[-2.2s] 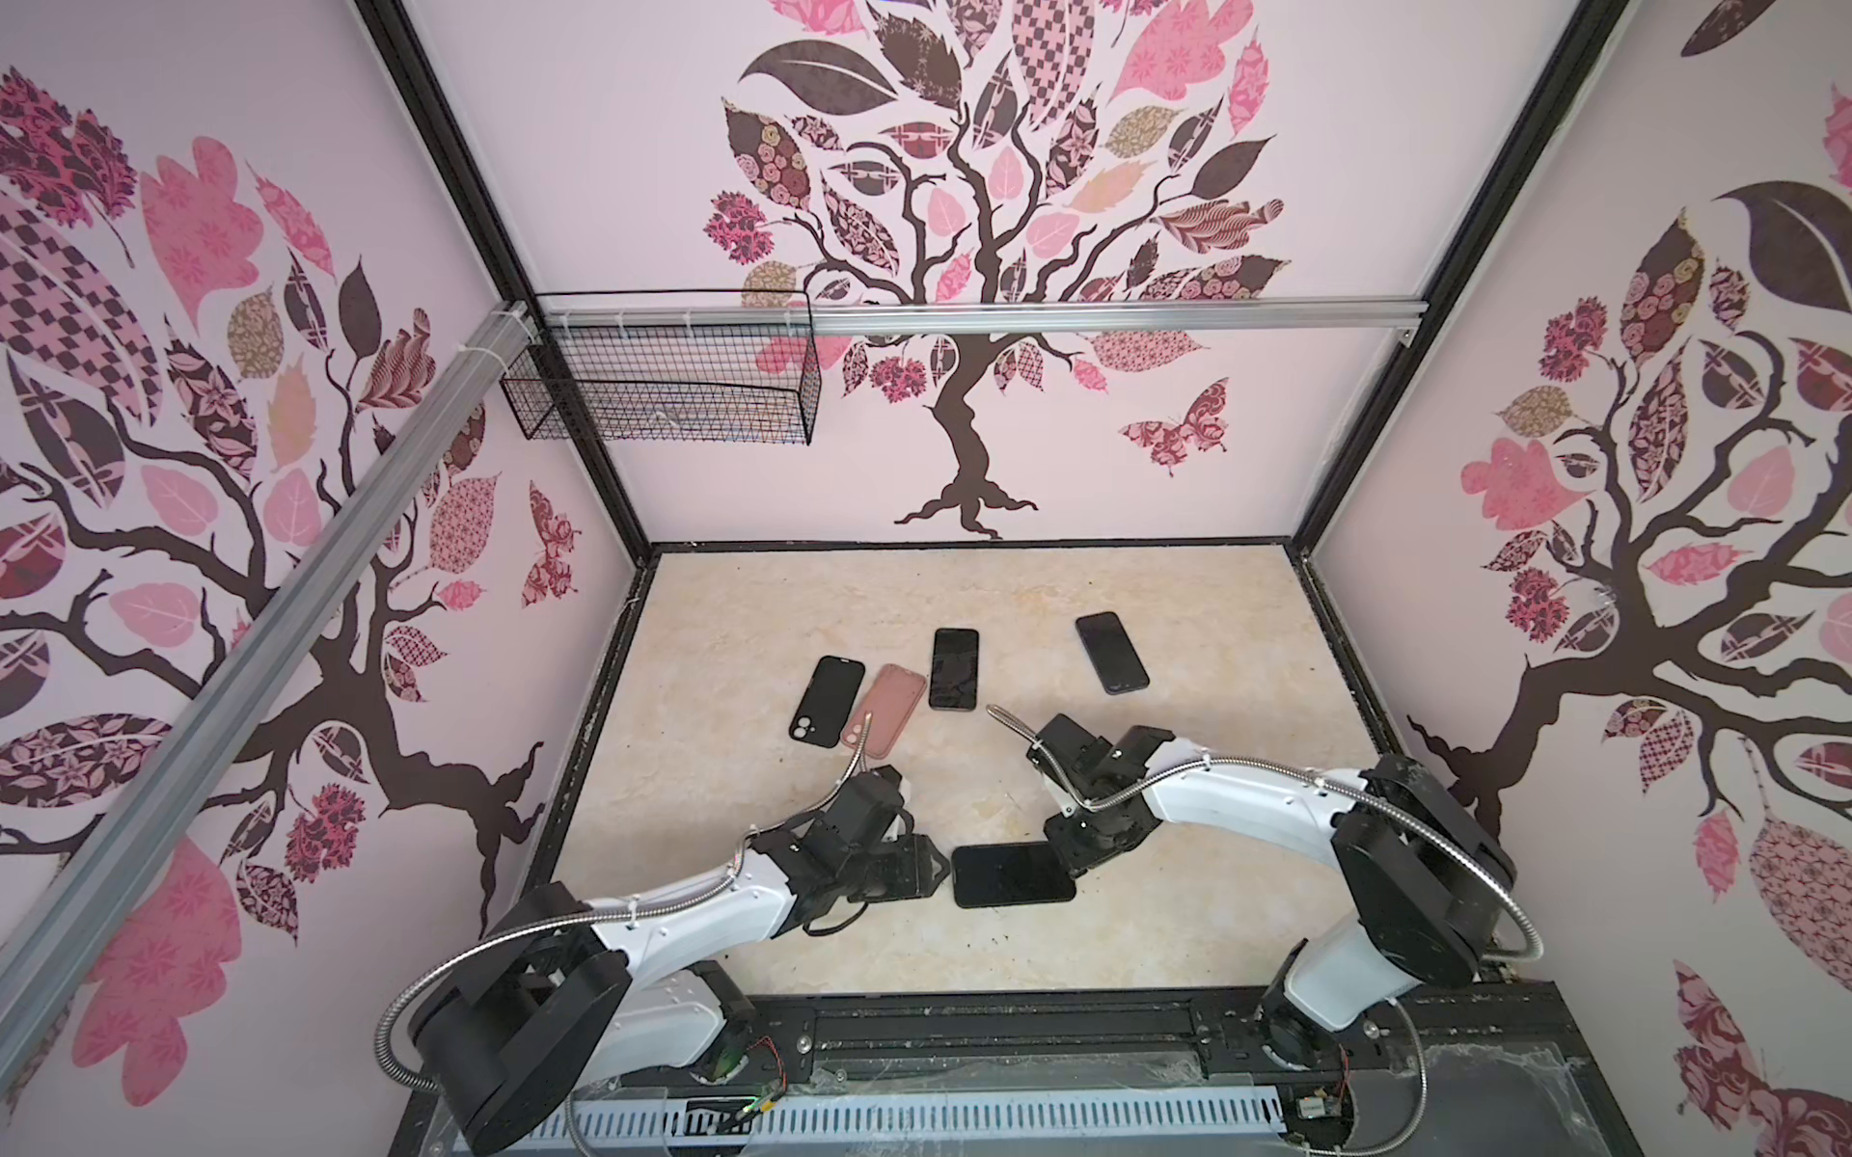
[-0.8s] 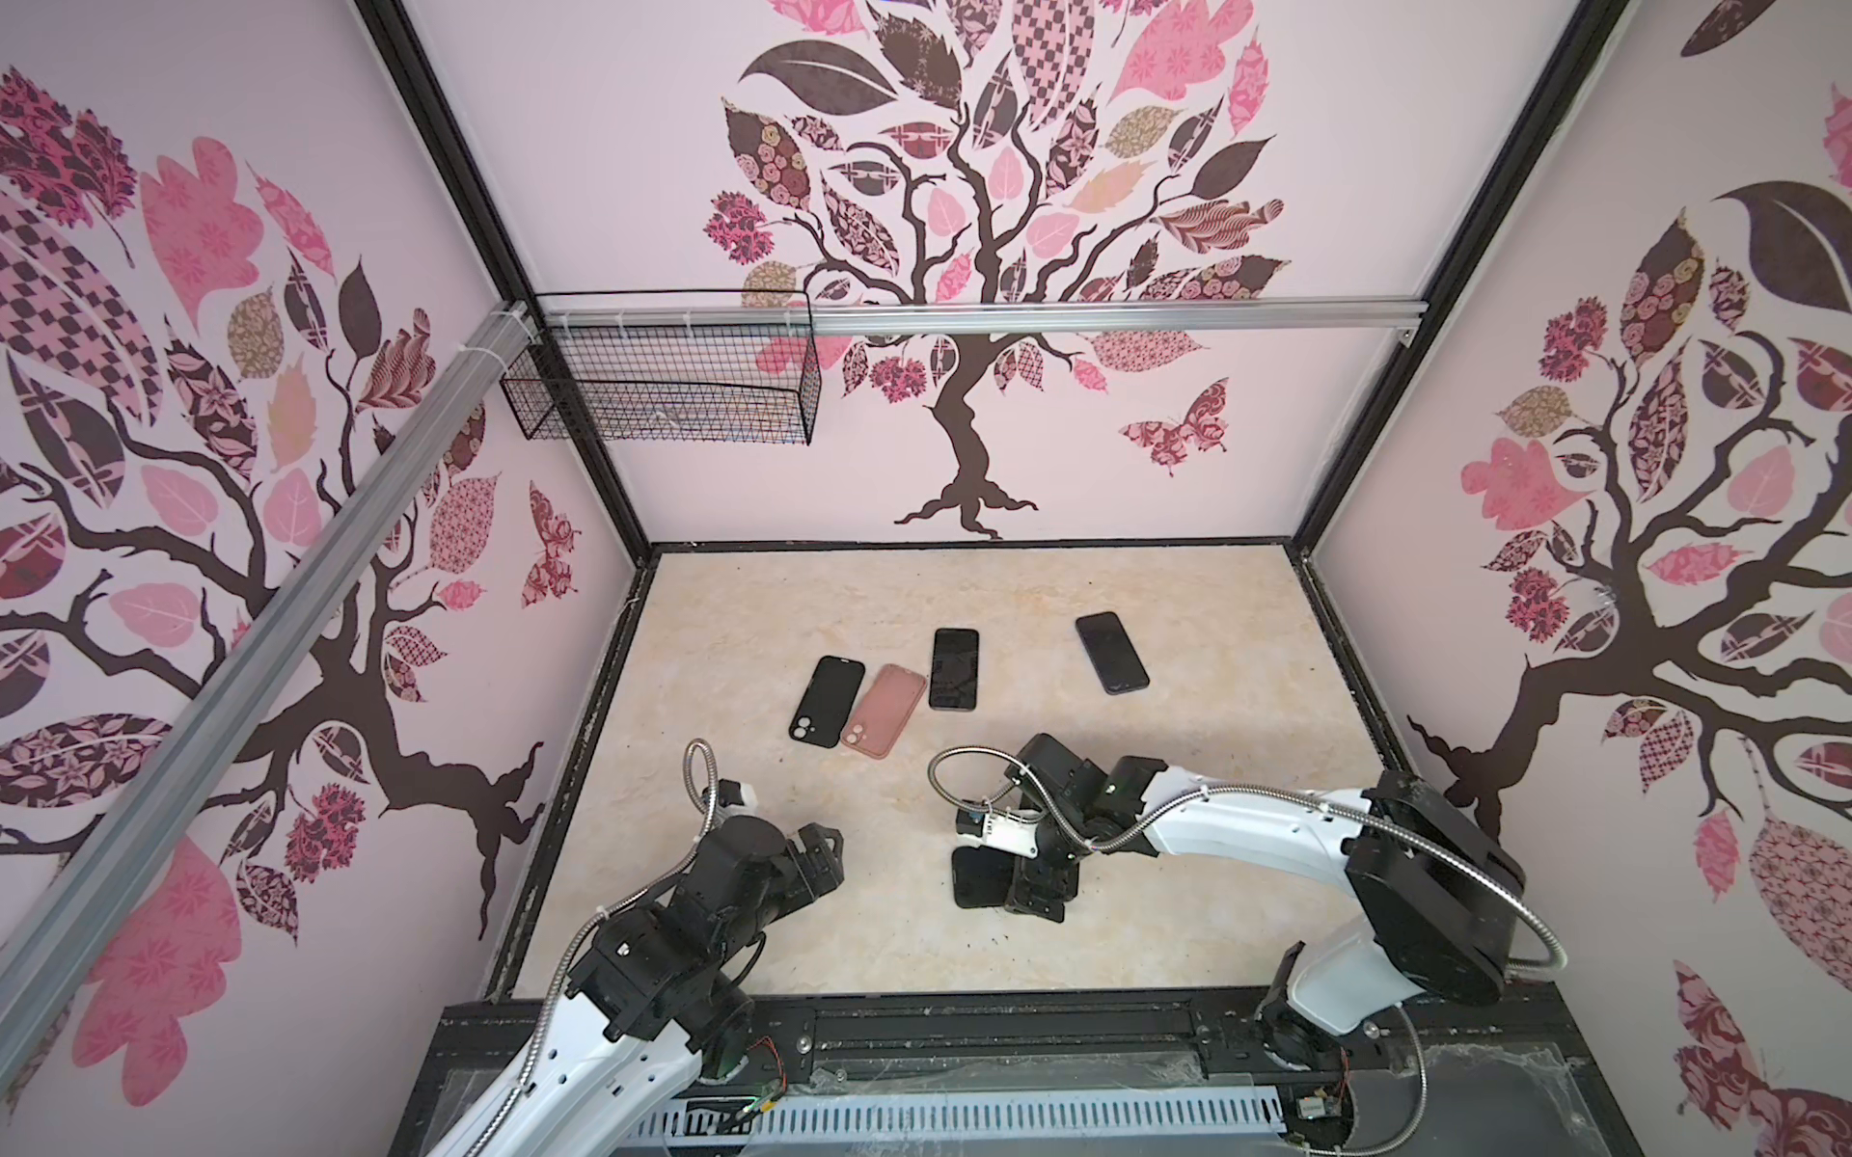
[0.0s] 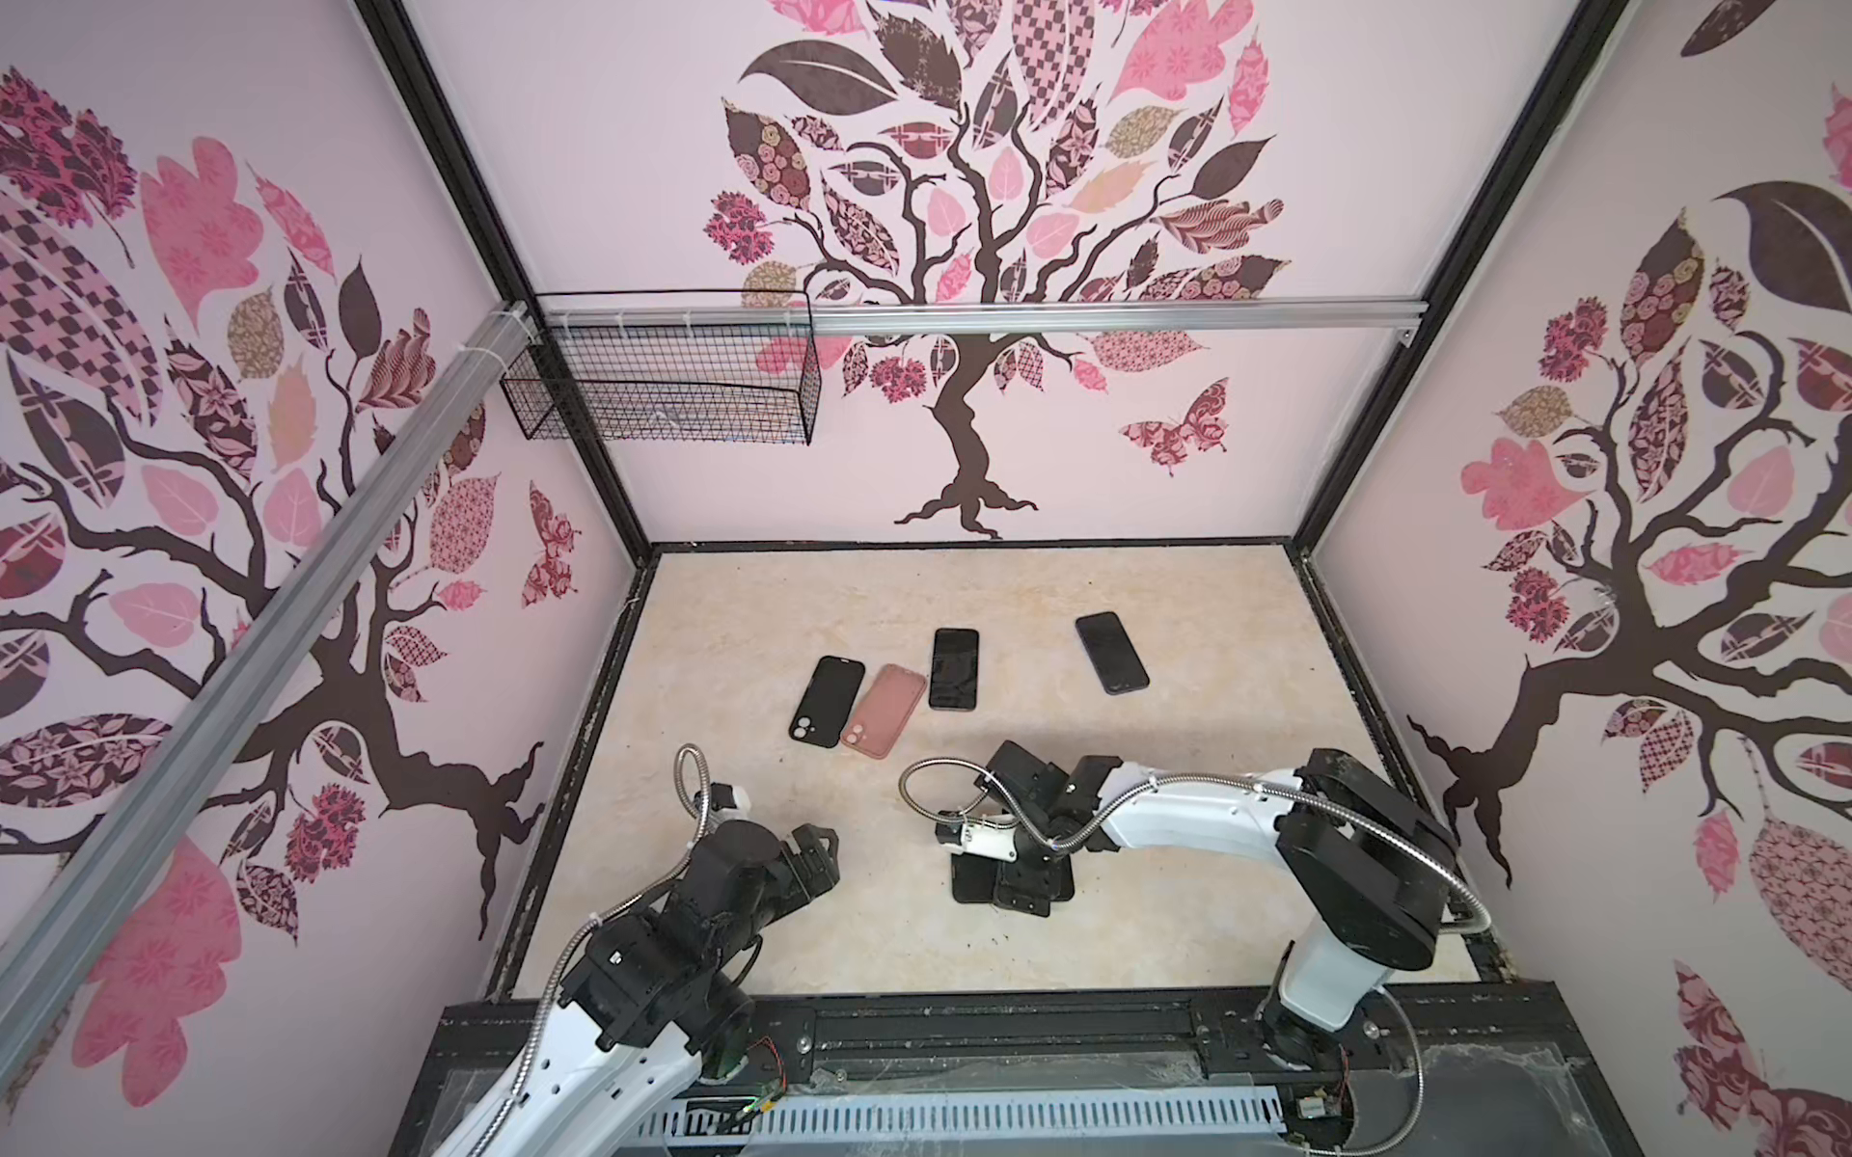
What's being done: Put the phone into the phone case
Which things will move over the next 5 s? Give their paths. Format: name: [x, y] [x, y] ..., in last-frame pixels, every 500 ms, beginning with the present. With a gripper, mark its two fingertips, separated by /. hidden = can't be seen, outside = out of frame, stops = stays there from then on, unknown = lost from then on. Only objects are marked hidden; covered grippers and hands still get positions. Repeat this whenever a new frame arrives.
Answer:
black phone in dark case: [1013, 874] [1006, 864] [1030, 813] [1115, 743] [1183, 685] [1204, 674] stops
left gripper: [836, 833]/[839, 876] [836, 833]/[839, 876] [846, 835]/[846, 879] [862, 827]/[859, 872] [872, 824]/[867, 871] [874, 822]/[868, 868] [867, 821]/[863, 868] [863, 819]/[862, 865] [868, 790]/[874, 838] [872, 758]/[885, 805] [874, 731]/[895, 773]
right gripper: [1016, 850]/[1019, 911] [1018, 836]/[1002, 894] [1051, 794]/[1017, 835] [1133, 728]/[1091, 743] [1200, 670]/[1155, 675] [1224, 659]/[1178, 662] [1225, 659]/[1176, 662] [1217, 646]/[1168, 651] [1179, 625]/[1153, 654] [1149, 642]/[1142, 682] [1129, 684]/[1136, 724]

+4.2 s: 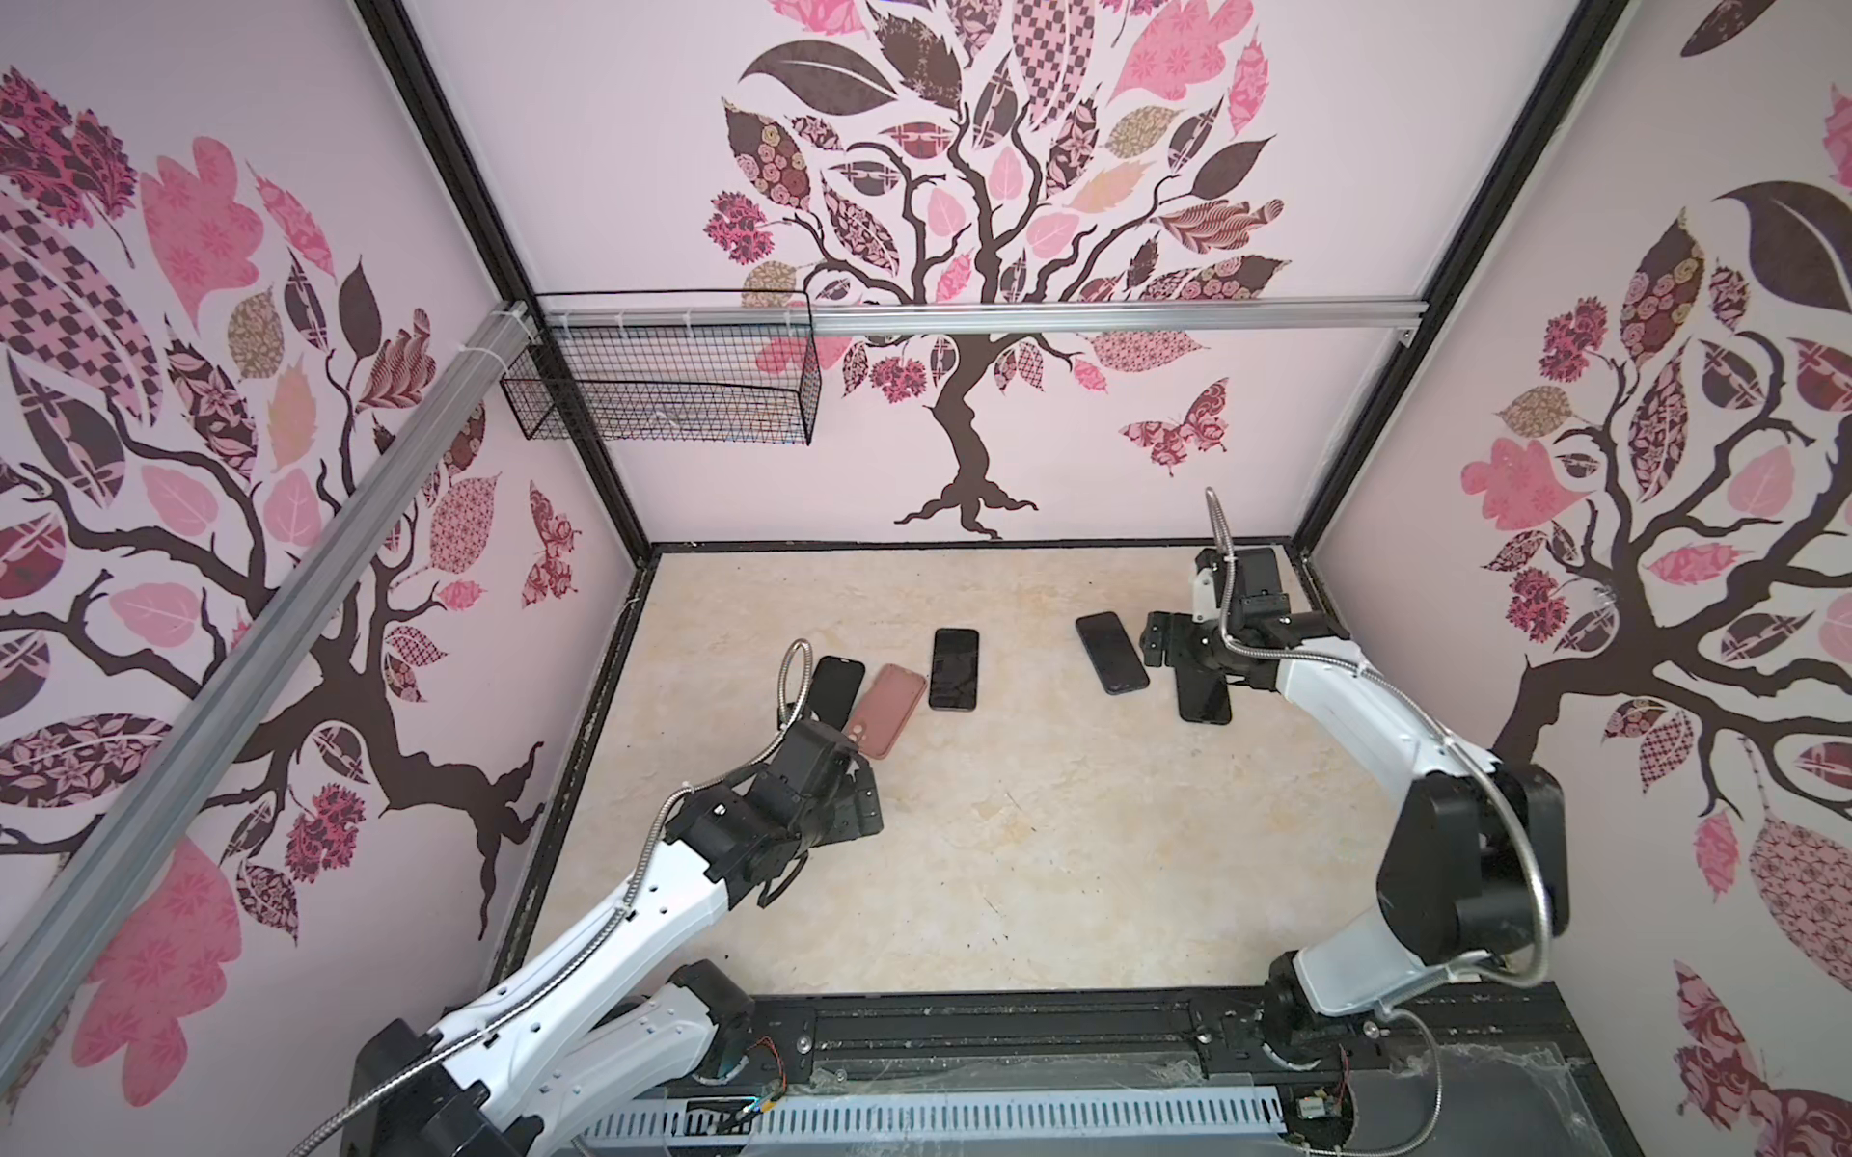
pink phone case: [883, 709] [883, 709] [883, 709] [883, 709] [885, 712] [898, 739] [912, 767] [958, 821] [978, 842] stops
left gripper: [871, 775]/[880, 824] [873, 747]/[889, 792] [875, 719]/[898, 760] [877, 698]/[906, 735] [877, 700]/[906, 738] [884, 722]/[900, 764] [891, 743]/[894, 790] [929, 795]/[926, 848] [955, 816]/[952, 865] stops
right gripper: [1160, 616]/[1146, 657] [1141, 658]/[1140, 699] [1121, 701]/[1134, 741] [1105, 735]/[1129, 775] [1102, 735]/[1129, 775] [1104, 736]/[1129, 777] stops

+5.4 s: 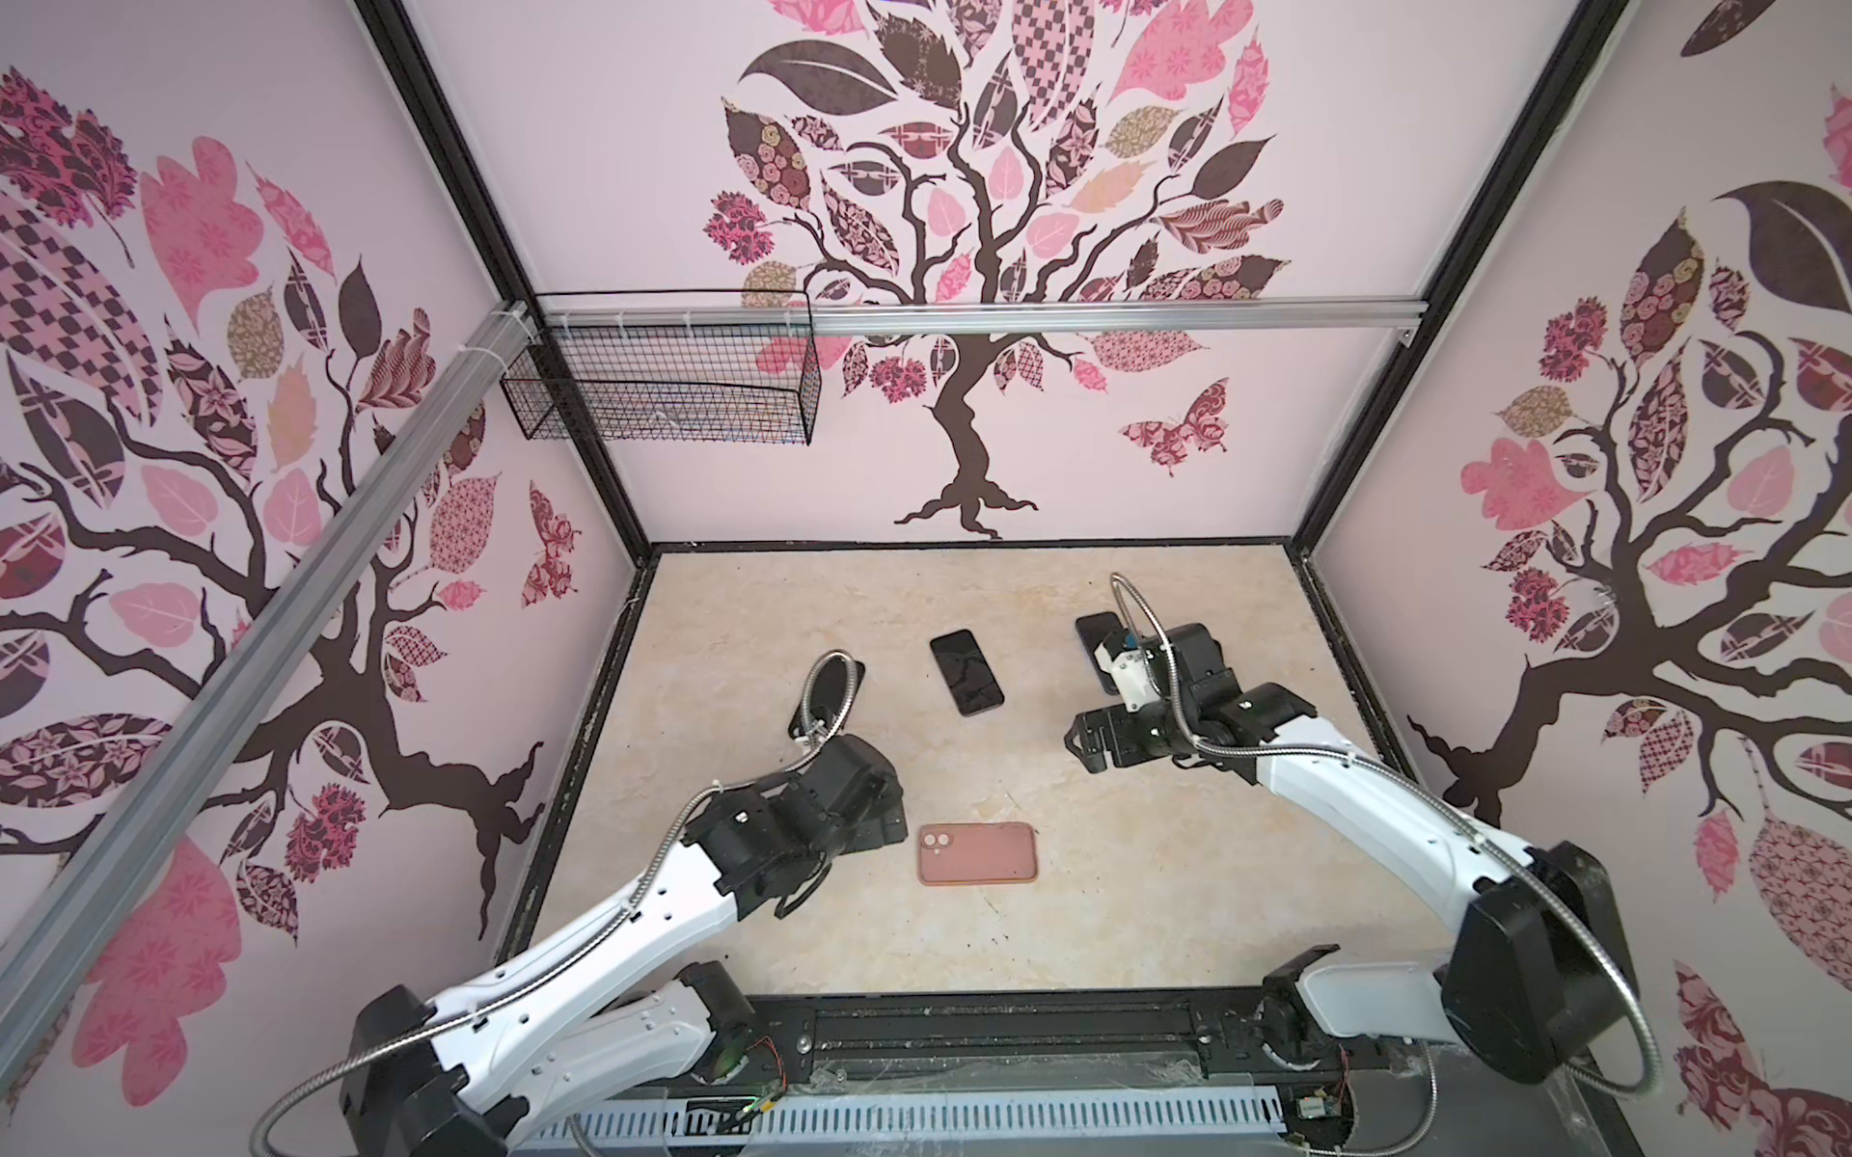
black phone: [967, 671] [967, 671] [967, 671] [967, 671] [967, 671] [964, 674] [994, 712] [1017, 742] [1017, 778] [988, 814] [978, 819]
left gripper: [897, 793]/[906, 836] [874, 790]/[883, 845] [865, 793]/[874, 850] [862, 798]/[871, 856] [860, 798]/[868, 856] [857, 801]/[865, 859] [864, 799]/[872, 855] [886, 798]/[893, 848] [938, 790]/[936, 820] [947, 767]/[942, 792] [938, 768]/[938, 790]
right gripper: [1065, 732]/[1091, 769] [990, 674]/[1007, 714] [978, 659]/[964, 697] [981, 662]/[937, 686] [981, 662]/[937, 686] [981, 668]/[940, 688] [1012, 704]/[973, 726] [1035, 733]/[998, 757] [1038, 772]/[1005, 799] [1011, 817]/[985, 851] [1001, 822]/[975, 856]

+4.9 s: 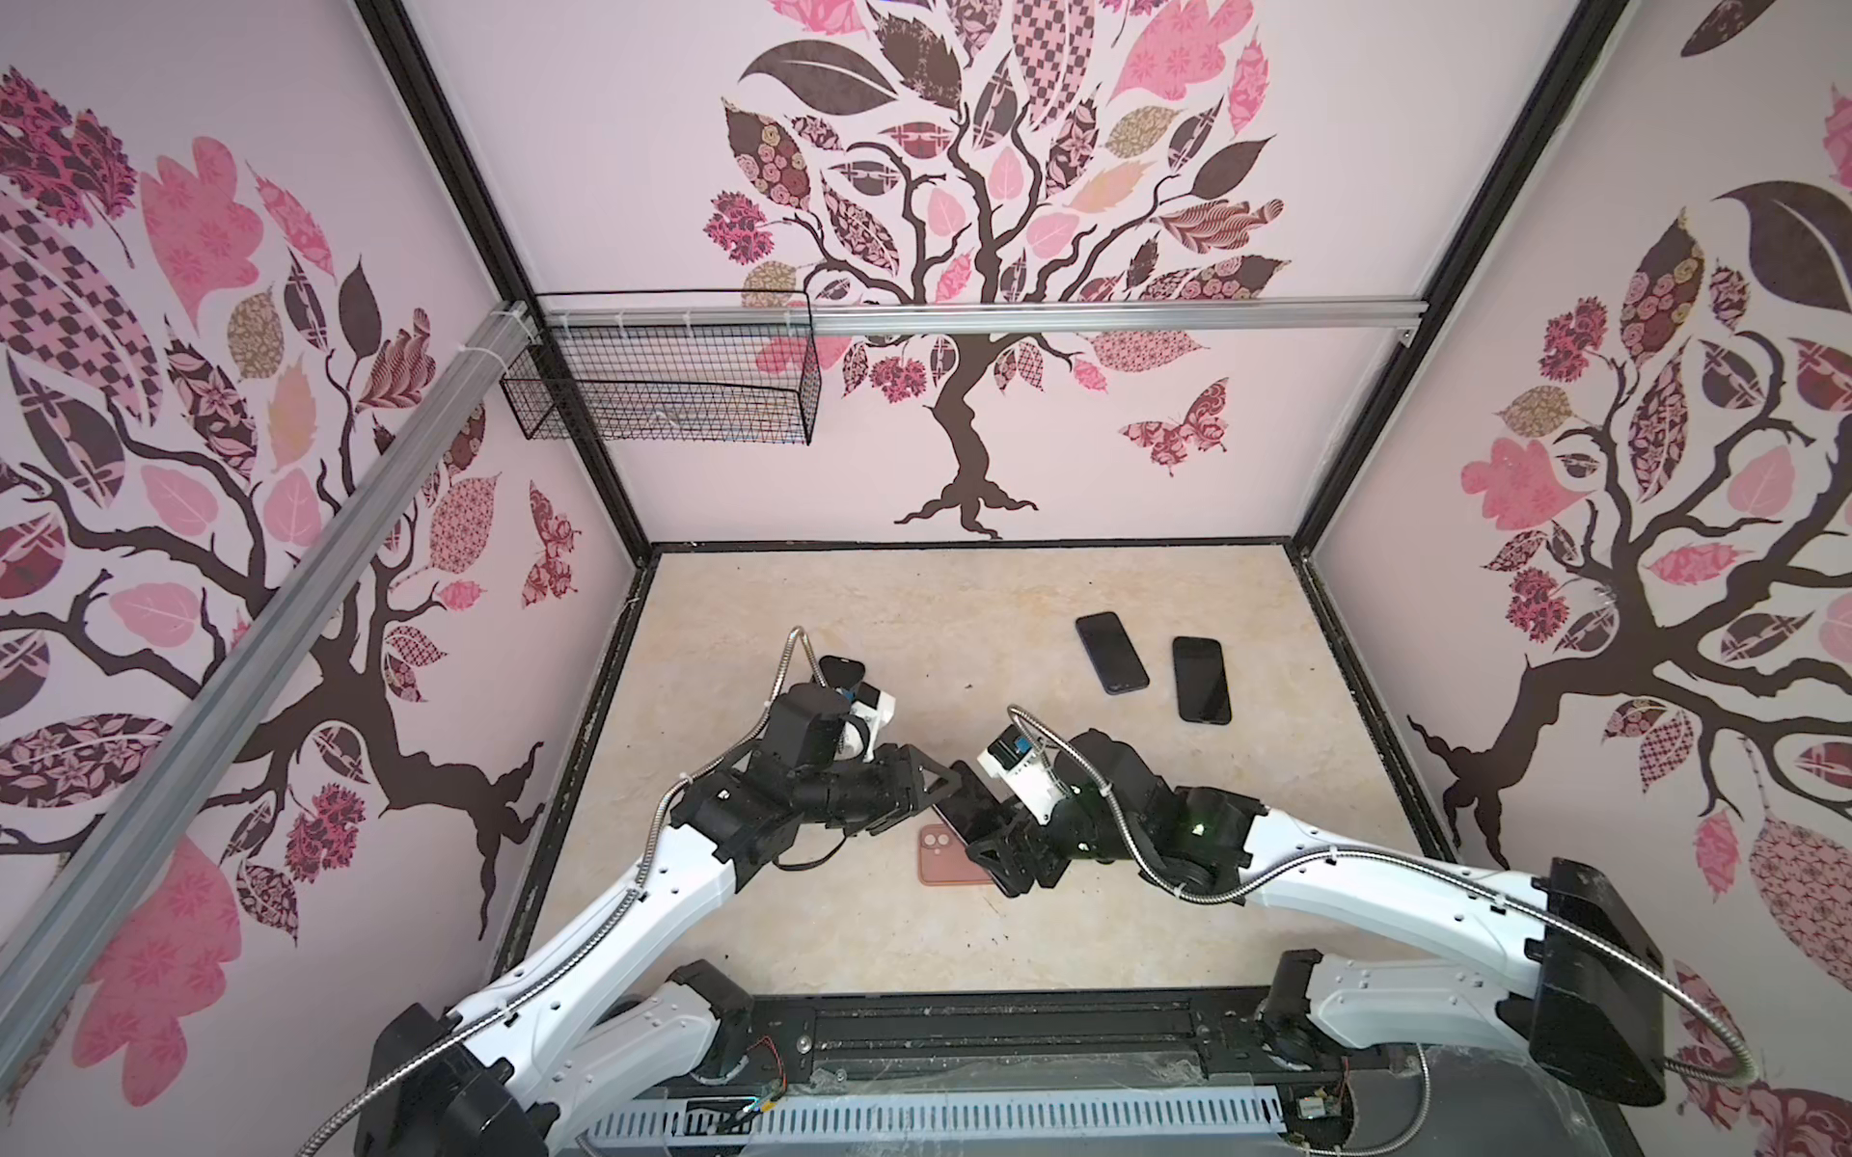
black phone: [978, 819] [981, 820] [980, 819] [969, 804] [969, 772] [973, 748] [973, 740] [972, 738] [974, 745] [987, 778] [994, 818]
left gripper: [937, 767]/[937, 790] [941, 775]/[939, 793] [940, 780]/[936, 794] [928, 772]/[922, 786] [921, 753]/[917, 768] [919, 738]/[916, 753] [918, 733]/[915, 747] [917, 732]/[915, 746] [913, 745]/[911, 760] [898, 794]/[889, 822] [897, 839]/[889, 866]
right gripper: [1001, 821]/[975, 856] [1001, 825]/[977, 858] [1009, 825]/[999, 858] [1032, 815]/[1058, 850] [1027, 795]/[1040, 816] [1021, 774]/[1027, 788] [1017, 761]/[1022, 775] [1016, 758]/[1022, 772] [1016, 760]/[1022, 774] [1033, 780]/[1035, 798] [1042, 815]/[1042, 833]

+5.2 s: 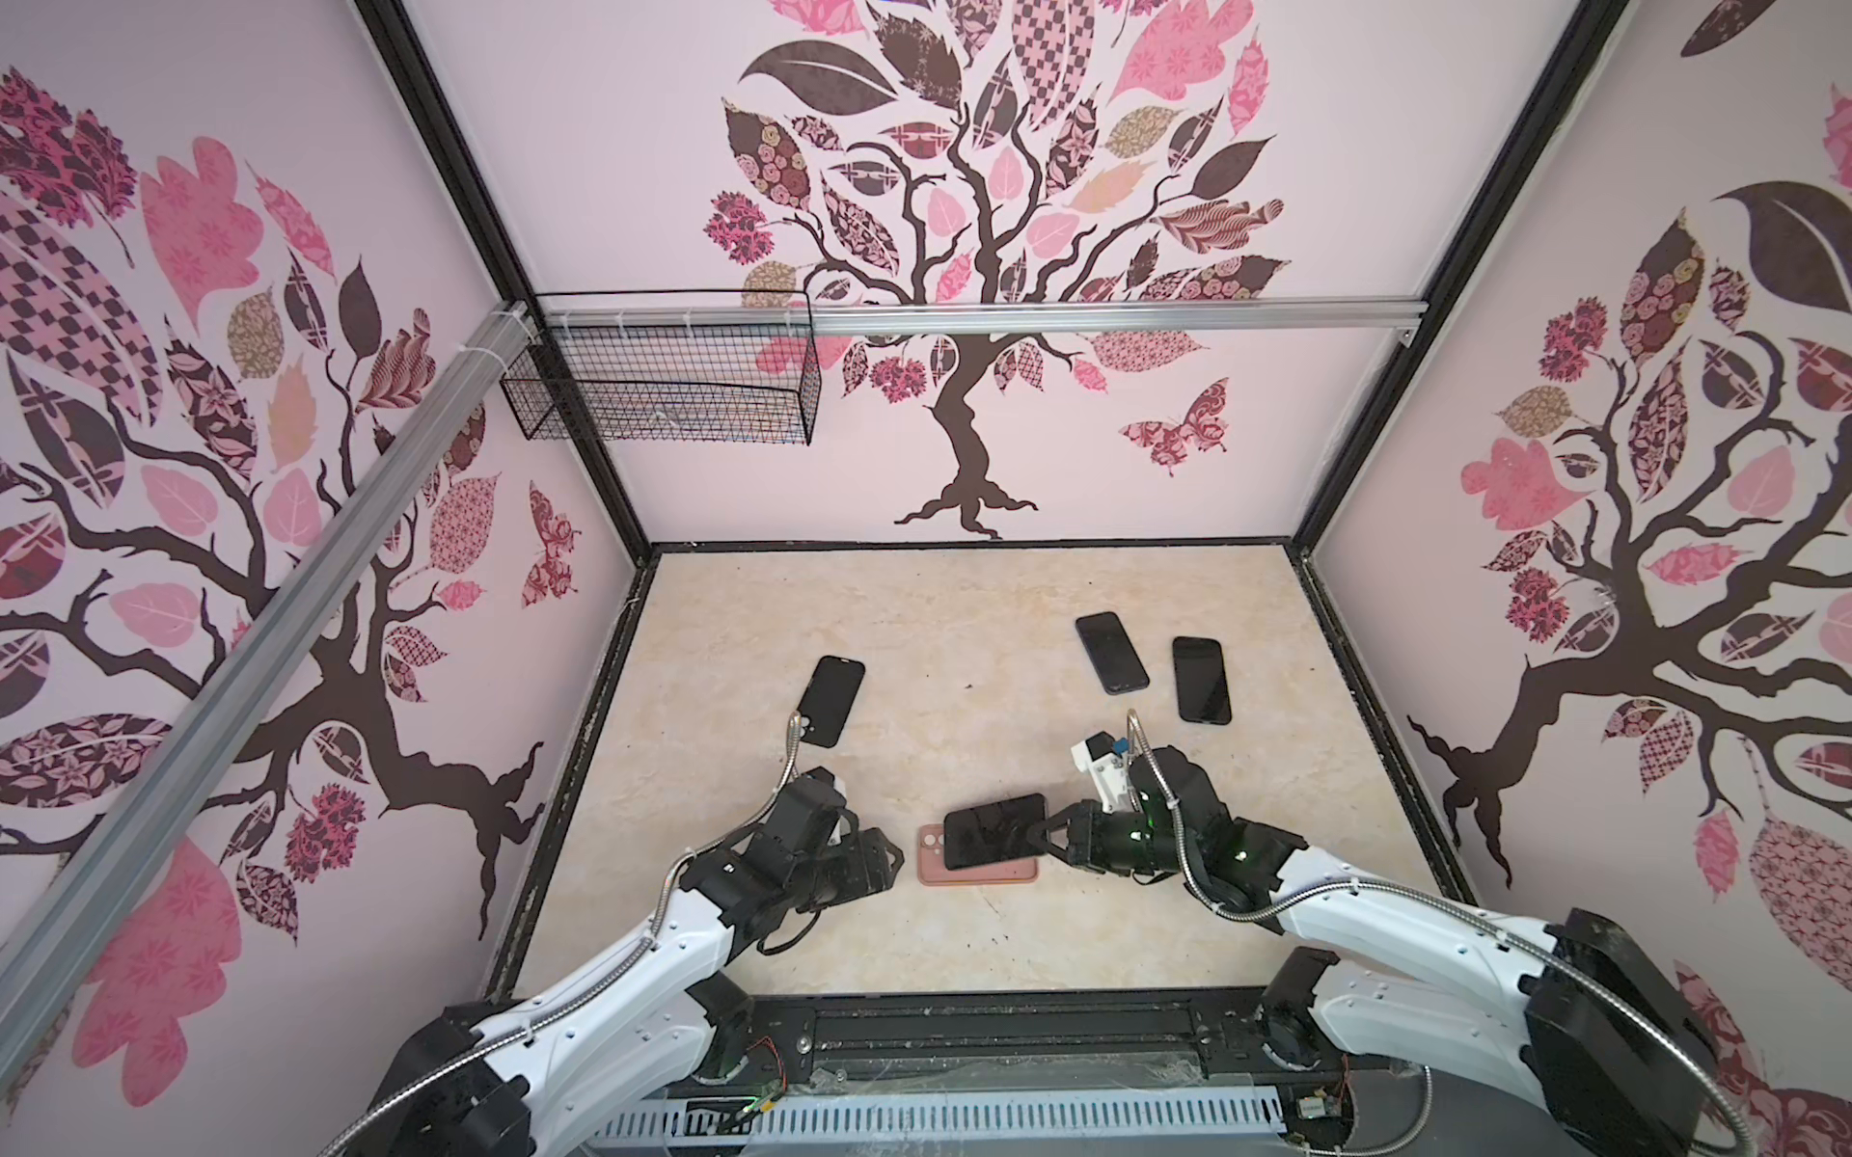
left gripper: [900, 850]/[894, 874] [911, 849]/[907, 872] [922, 848]/[921, 871] [930, 849]/[930, 869] [932, 850]/[932, 868] [936, 850]/[936, 867] [946, 852]/[945, 867] stops

